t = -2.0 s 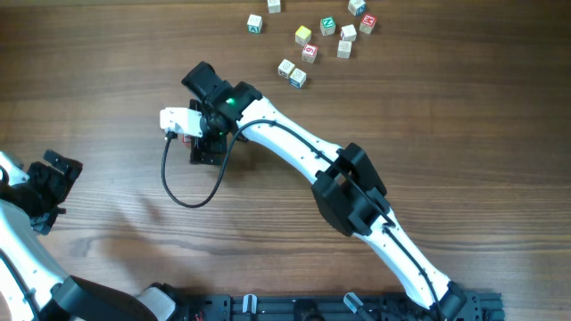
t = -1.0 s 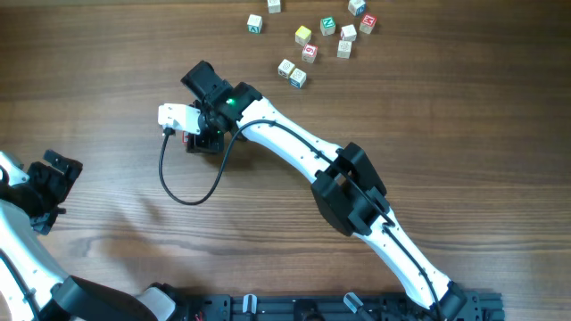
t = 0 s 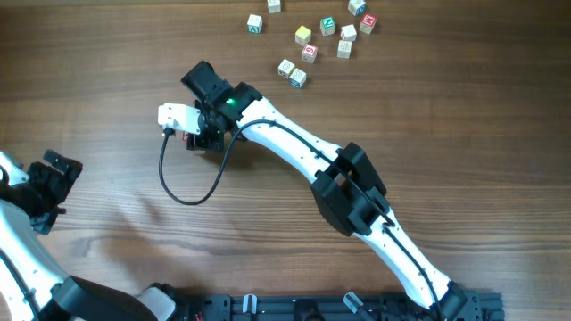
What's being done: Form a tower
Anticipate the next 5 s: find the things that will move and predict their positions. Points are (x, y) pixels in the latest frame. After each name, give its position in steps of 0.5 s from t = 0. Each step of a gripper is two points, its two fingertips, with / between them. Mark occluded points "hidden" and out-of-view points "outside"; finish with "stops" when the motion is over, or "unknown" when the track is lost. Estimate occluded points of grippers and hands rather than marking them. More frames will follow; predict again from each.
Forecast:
robot's right gripper: (189, 148)/(188, 132) (191, 159)/(192, 120) (228, 80)/(270, 83) (256, 124)/(257, 124) (218, 129)/(218, 129) (216, 134)/(216, 134) (213, 132)/(214, 133) (217, 151)/(217, 151) (195, 113)/(211, 73) (186, 156)/(187, 117) (192, 150)/(193, 118)

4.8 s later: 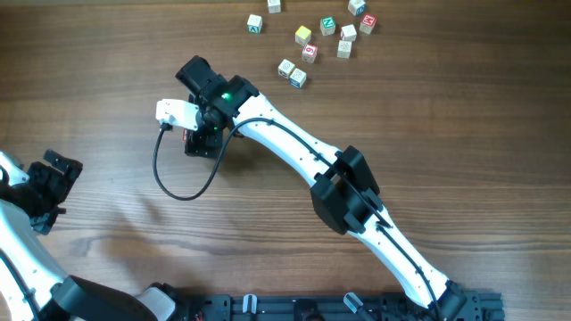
robot's left gripper: (59, 205)/(81, 165) (59, 205)/(81, 165) (59, 205)/(81, 165) (59, 204)/(81, 165) (59, 205)/(81, 165) (59, 204)/(81, 165) (59, 205)/(81, 165) (59, 205)/(81, 165) (59, 205)/(81, 165) (59, 205)/(81, 165) (50, 195)/(77, 156)
robot's right gripper: (190, 154)/(191, 118) (194, 152)/(195, 121) (193, 149)/(193, 126) (193, 148)/(193, 127) (194, 151)/(193, 124) (313, 45)/(361, 18) (390, 5)/outside (514, 89)/outside (459, 153)/(504, 155) (435, 157)/(475, 167) (435, 157)/(475, 167)

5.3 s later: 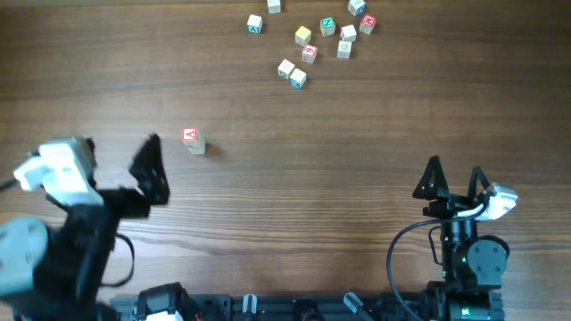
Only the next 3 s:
robot's left gripper: (94, 139)/(156, 137) (152, 161)/(199, 164) (150, 172)/(195, 169) stops
robot's right gripper: (435, 157)/(475, 167) (435, 157)/(475, 167) (435, 157)/(475, 167) (422, 162)/(469, 163) stops

